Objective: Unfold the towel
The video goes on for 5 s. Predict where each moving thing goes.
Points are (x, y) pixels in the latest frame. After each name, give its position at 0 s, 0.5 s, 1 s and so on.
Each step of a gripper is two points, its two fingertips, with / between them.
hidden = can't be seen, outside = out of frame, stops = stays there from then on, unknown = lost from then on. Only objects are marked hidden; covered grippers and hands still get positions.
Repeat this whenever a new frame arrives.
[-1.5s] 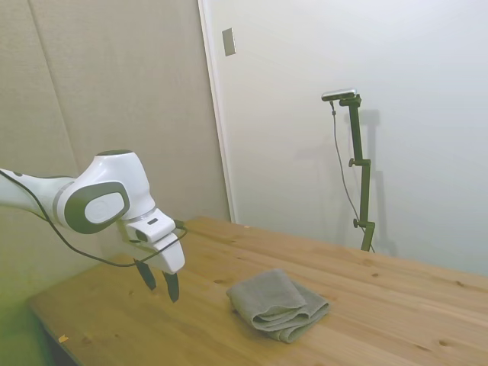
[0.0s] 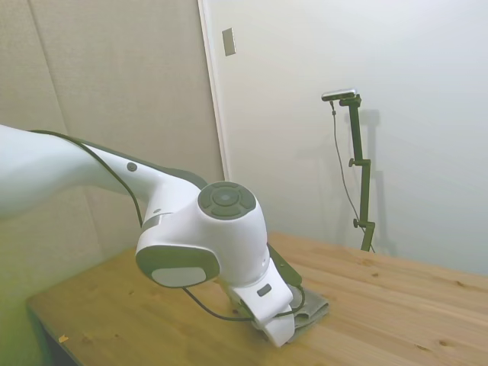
gray towel: (278, 305) (278, 305) (278, 305) (278, 305) (278, 305) (278, 305) (274, 302) (267, 292) (262, 290) (262, 293) (262, 294)
gripper: (270, 336)/(247, 304) (273, 337)/(249, 305) (276, 336)/(251, 307) (274, 334)/(251, 309) (267, 329)/(257, 317) (264, 323)/(263, 321) (257, 288)/(257, 288) (230, 246)/(230, 246) (212, 243)/(212, 243) (208, 245)/(207, 244) (219, 266)/(207, 260)

